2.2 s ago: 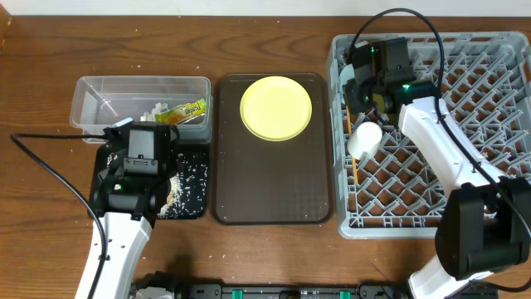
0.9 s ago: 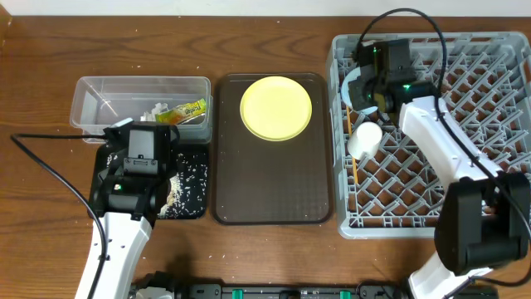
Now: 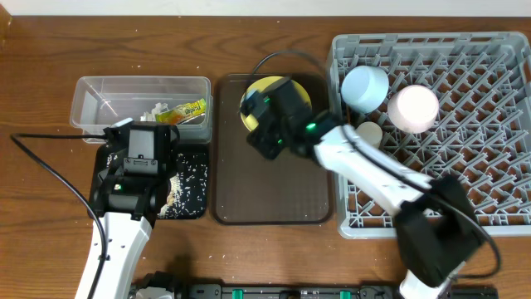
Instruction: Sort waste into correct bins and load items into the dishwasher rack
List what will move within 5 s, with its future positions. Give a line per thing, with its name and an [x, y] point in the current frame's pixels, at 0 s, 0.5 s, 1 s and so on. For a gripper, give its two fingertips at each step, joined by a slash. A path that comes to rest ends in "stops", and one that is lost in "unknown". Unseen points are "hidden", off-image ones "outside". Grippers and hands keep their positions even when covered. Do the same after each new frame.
yellow plate: [275, 108] [279, 103] [279, 103] [281, 104] [294, 110] [315, 89] [374, 59] [393, 68] [412, 77] [415, 80] [431, 78]
robot's right gripper: [249, 141]/[261, 128] [256, 154]/[267, 141] [257, 150]/[264, 141] [262, 132]/[273, 120] [266, 136]/[266, 136] [274, 95]/[274, 95] [420, 56]/[420, 56] [446, 65]/[446, 65] [422, 75]/[422, 75] [418, 81]/[418, 81] [437, 80]/[437, 80]

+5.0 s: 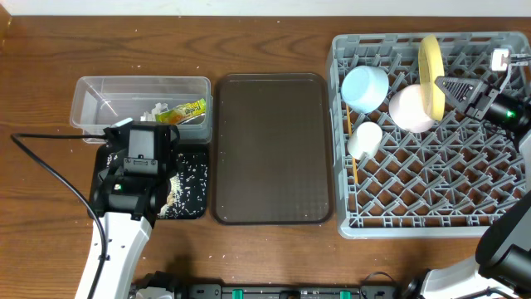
yellow plate: [431, 78] [431, 81] [424, 83] [414, 81] [407, 81] [399, 83] [408, 86] [414, 89] [414, 84] [417, 62] [410, 63]
robot's right gripper: [437, 80]/[437, 80] [439, 79]/[439, 79] [429, 79]/[429, 79] [422, 73]/[422, 73] [413, 72]/[413, 72] [405, 65]/[405, 65] [428, 61]/[427, 64] [431, 67]/[429, 75] [429, 71]/[429, 71] [430, 57]/[430, 57] [418, 57]/[418, 57]

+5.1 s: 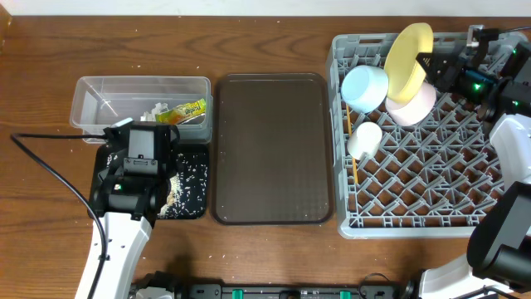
robot's right gripper: [420, 57]/[420, 57] [426, 58]/[440, 61] [425, 79]/[442, 86] [426, 97]/[439, 103] [414, 91]/[414, 91] [408, 102]/[408, 102] [466, 103]/[468, 104] [418, 102]/[445, 110] [366, 140]/[403, 147] [353, 146]/[390, 150] [353, 146]/[390, 150]

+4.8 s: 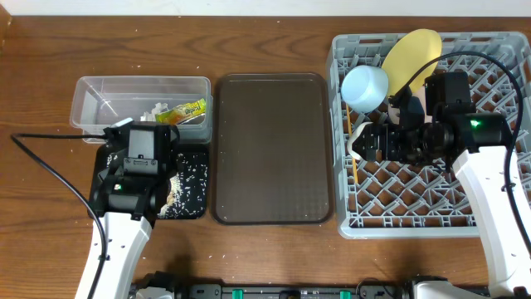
robot's left gripper: [118, 171]/[159, 152] [118, 171]/[159, 152] [118, 171]/[159, 152] [118, 171]/[159, 152] [118, 171]/[159, 152] [118, 171]/[159, 152] [118, 171]/[159, 152] [118, 171]/[159, 152] [118, 172]/[159, 152] [111, 205]/[151, 181] [118, 198]/[150, 173]
robot's right gripper: [353, 146]/[390, 150] [353, 146]/[391, 150] [378, 149]/[423, 147] [387, 167]/[435, 160] [372, 170]/[417, 157] [371, 174]/[414, 167] stops

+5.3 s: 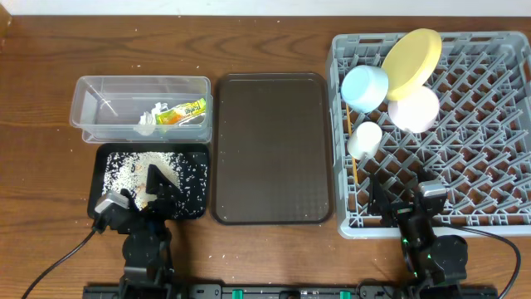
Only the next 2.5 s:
robot's left gripper: [126, 188]/[154, 166] [135, 178]/[175, 168] [149, 173]/[191, 171] stops

